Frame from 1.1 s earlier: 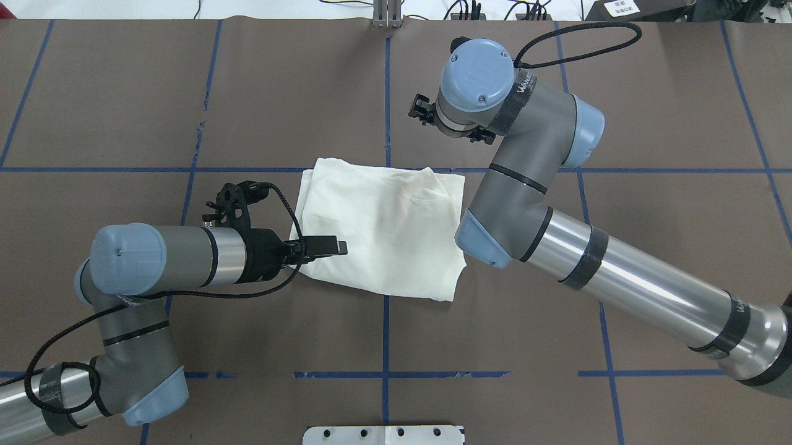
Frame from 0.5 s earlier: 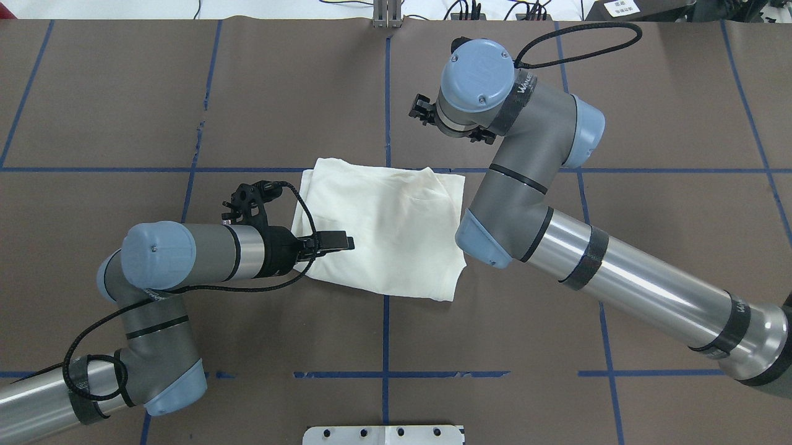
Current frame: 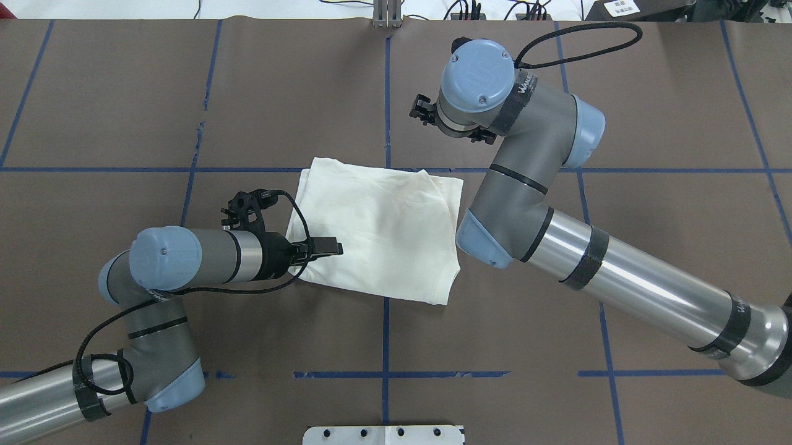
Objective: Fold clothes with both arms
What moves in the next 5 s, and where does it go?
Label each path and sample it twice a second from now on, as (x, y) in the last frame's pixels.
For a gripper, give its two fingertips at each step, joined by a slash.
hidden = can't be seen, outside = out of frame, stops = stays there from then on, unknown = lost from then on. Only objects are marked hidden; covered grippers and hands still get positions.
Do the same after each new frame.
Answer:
robot's left gripper: (306, 258)/(342, 249) (305, 260)/(340, 250) (301, 241)/(338, 232) (248, 199)/(295, 199) (93, 146)/(142, 166) outside outside outside outside stops
robot's right gripper: (428, 122)/(472, 137) (427, 122)/(471, 137) (432, 120)/(477, 132) (514, 106)/(565, 108) (717, 107)/(774, 95) outside outside stops

